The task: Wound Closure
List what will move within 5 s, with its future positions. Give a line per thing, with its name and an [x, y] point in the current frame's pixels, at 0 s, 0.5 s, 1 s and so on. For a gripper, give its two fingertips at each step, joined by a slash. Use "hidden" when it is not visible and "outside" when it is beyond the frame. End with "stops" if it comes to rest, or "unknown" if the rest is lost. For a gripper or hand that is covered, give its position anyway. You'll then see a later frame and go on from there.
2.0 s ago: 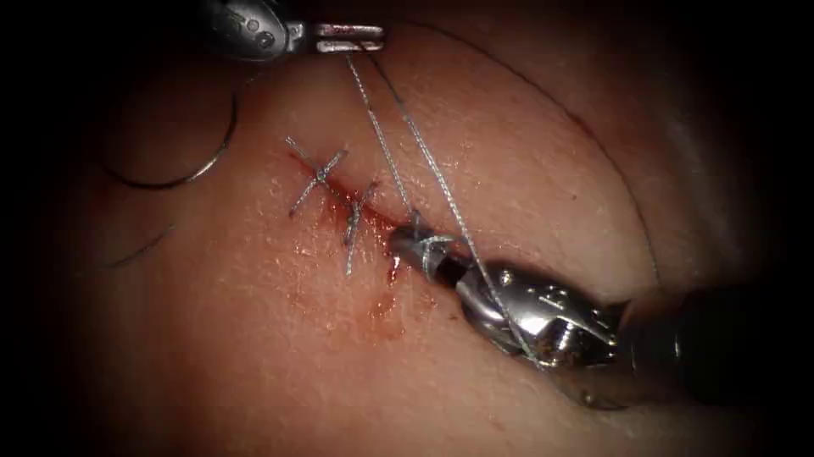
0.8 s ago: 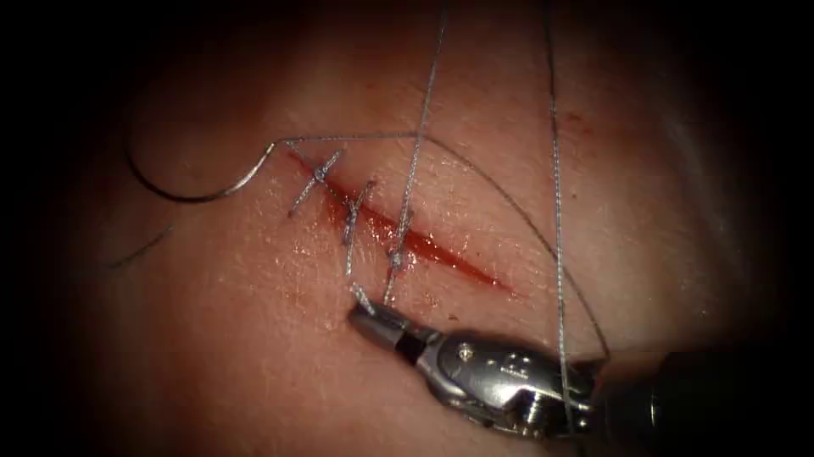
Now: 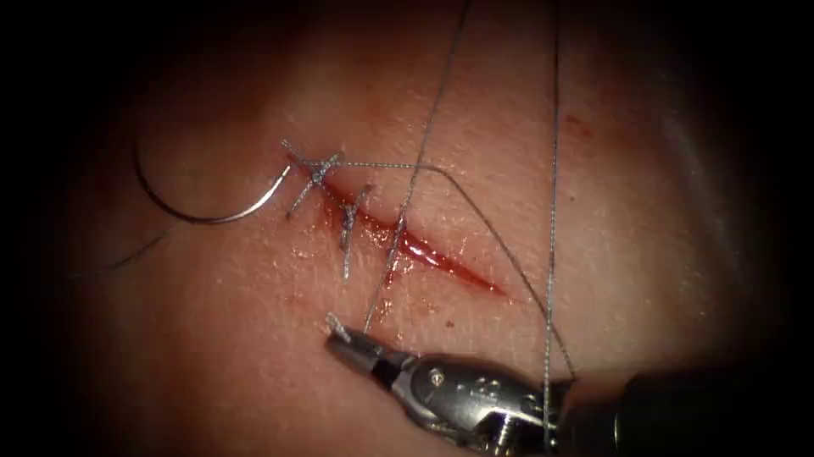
long braided suture thread: [471, 221] [473, 223] [450, 228] [403, 267] [396, 275] [401, 273] [407, 279] [413, 276] [415, 276] [415, 281] [412, 288]
left gripper: outside outside outside [323, 147]/[320, 168] [336, 310]/[334, 330] [332, 296]/[329, 315] [314, 239]/[312, 255] [327, 207]/[325, 221] [340, 194]/[340, 208] [344, 206]/[344, 221] [344, 229]/[340, 245]
right gripper: [334, 333]/[328, 341] [337, 341]/[301, 410] [387, 381]/[362, 455] [309, 260]/[305, 270] [238, 136]/[233, 146] [246, 113]/[240, 126] [287, 146]/[285, 163] [311, 167]/[319, 214] [313, 221]/[335, 285] [309, 284]/[342, 344] [303, 333]/[343, 385]

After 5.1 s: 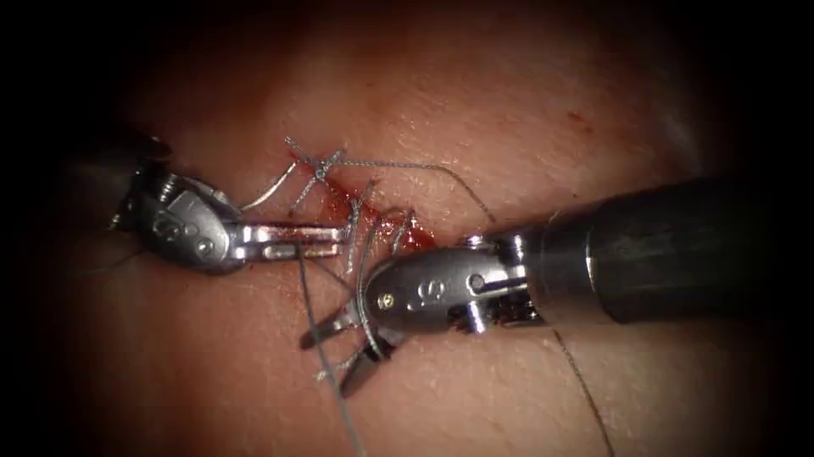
long braided suture thread: [412, 289] [410, 292] [410, 278] [413, 275] [421, 274] [430, 266] [436, 261] [437, 261] [433, 263] [428, 266] [421, 267]
left gripper: [343, 234]/[340, 250] [333, 237]/[331, 253] [299, 311]/[296, 327] outside outside outside outside outside outside outside [218, 375]/[215, 402]
right gripper: [301, 343]/[343, 394] [314, 381]/[320, 391] [370, 299]/[376, 308] [406, 241]/[411, 251] [425, 198]/[429, 210] [440, 158]/[444, 169] [448, 132]/[452, 143] [449, 130]/[453, 141] [478, 114]/[477, 140] [541, 72]/[529, 133] [407, 119]/[386, 191]

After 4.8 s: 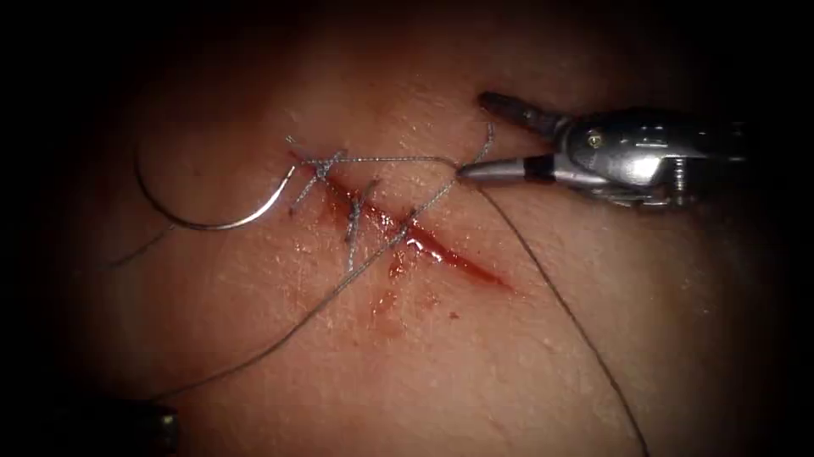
long braided suture thread: [422, 264] [429, 268] [450, 262] [467, 251] [474, 250] [476, 253] [473, 258] [465, 262] [458, 266] [461, 269] [471, 270]
left gripper: [175, 415]/[173, 442] [285, 311]/[282, 339] [366, 206]/[361, 233] [394, 108]/[389, 129] [426, 108]/[422, 125] [440, 116]/[436, 131] [413, 133]/[410, 149] [371, 163]/[369, 179] [361, 207]/[360, 222] [390, 240]/[388, 256] [425, 252]/[422, 266]
right gripper: [480, 99]/[457, 174] [336, 147]/[320, 213] [276, 190]/[267, 246] [260, 226]/[252, 277] [271, 234]/[265, 280] [288, 250]/[283, 294] [316, 231]/[308, 274] [354, 198]/[344, 238] [375, 177]/[364, 230] [392, 152]/[368, 225] [419, 147]/[383, 213]

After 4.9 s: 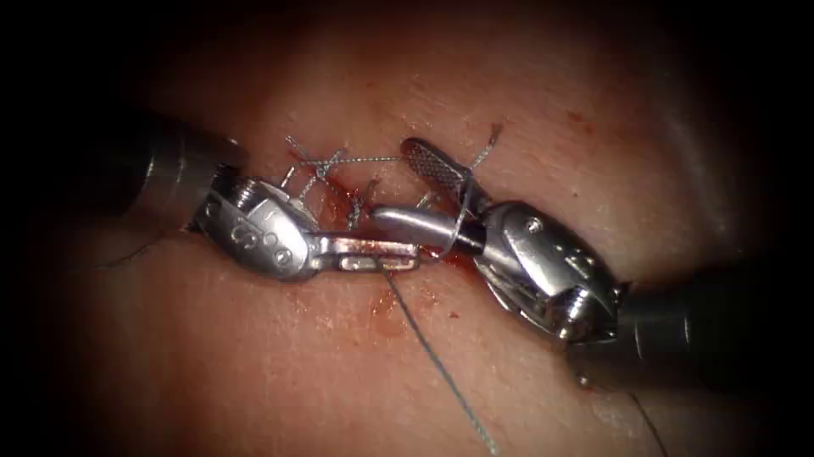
long braided suture thread: [468, 270] [481, 270] [492, 265] [492, 262] [494, 257] [494, 254] [483, 253] [477, 245] [509, 200] [512, 197] [499, 202]
left gripper: [418, 250]/[416, 264] [450, 260]/[448, 274] [474, 241]/[471, 255] [466, 230]/[462, 245] [453, 208]/[449, 222] [441, 191]/[438, 205] [417, 171]/[414, 185] [389, 108]/[388, 121] outside outside outside
right gripper: [406, 143]/[371, 215] [471, 161]/[427, 206] [491, 151]/[448, 179] [483, 147]/[438, 173] [482, 133]/[432, 157] [472, 123]/[435, 141] [446, 148]/[435, 157] [417, 208]/[408, 220] [385, 240]/[374, 250] [368, 271]/[357, 280] [364, 275]/[354, 284]

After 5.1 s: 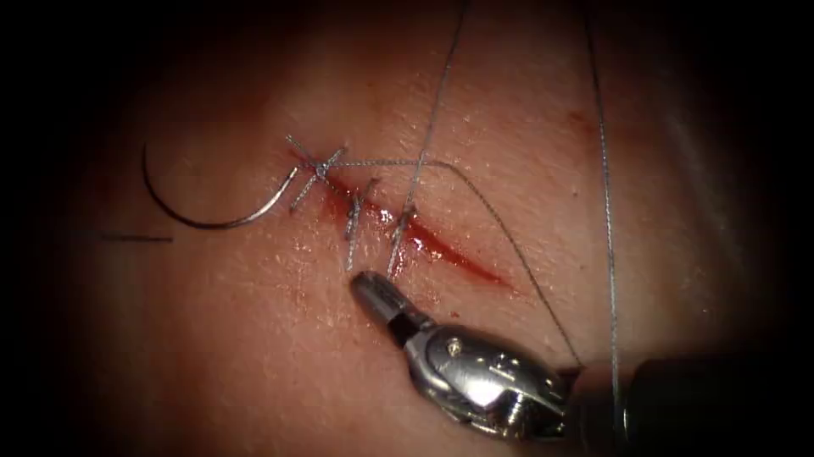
curved suture needle: [211, 209] [212, 203] [212, 197] [215, 193] stops
long braided suture thread: [496, 203] [493, 206] [488, 208] [506, 215] [452, 207] [466, 230] [469, 235] [469, 235] [480, 232] [493, 229] [507, 231]
right gripper: [364, 274]/[354, 283] [347, 281]/[338, 291] [333, 284]/[326, 294] [364, 312]/[320, 385] [436, 325]/[396, 408] [449, 211]/[409, 285] [411, 151]/[366, 219] [377, 141]/[335, 206] [354, 151]/[326, 193] [331, 163]/[323, 177] [486, 170]/[449, 236]

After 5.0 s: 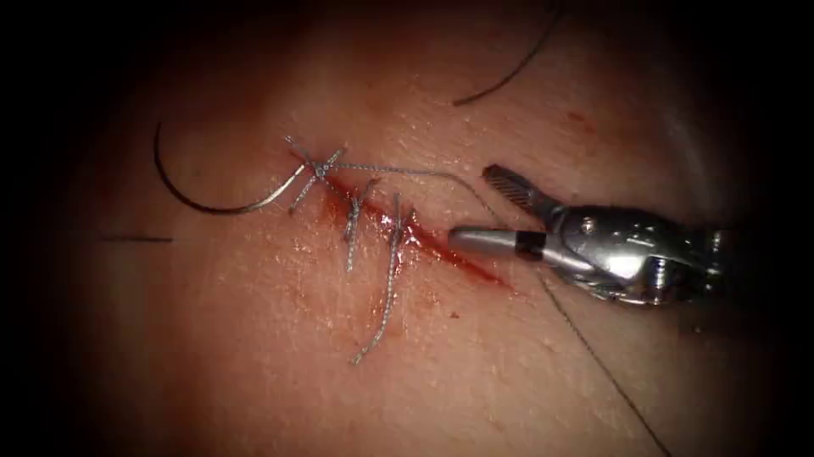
long braided suture thread: [507, 231] [520, 235] [511, 226] [413, 267] [440, 271] [455, 273] [464, 273] [469, 272] [474, 271] stops
left gripper: outside [693, 0]/[680, 63] [591, 0]/[571, 127] [261, 25]/[266, 201] [197, 185]/[194, 353] [168, 245]/[162, 401] [161, 239]/[156, 380] [231, 265]/[240, 388] [300, 292]/[323, 397] [355, 313]/[386, 395] [356, 307]/[372, 354]
right gripper: [486, 170]/[449, 236] outside outside [582, 36]/[542, 103] [518, 89]/[476, 163] [452, 137]/[411, 218] [384, 182]/[346, 272] [432, 185]/[397, 274] [480, 188]/[448, 276] [512, 193]/[482, 281] [476, 206]/[453, 293]

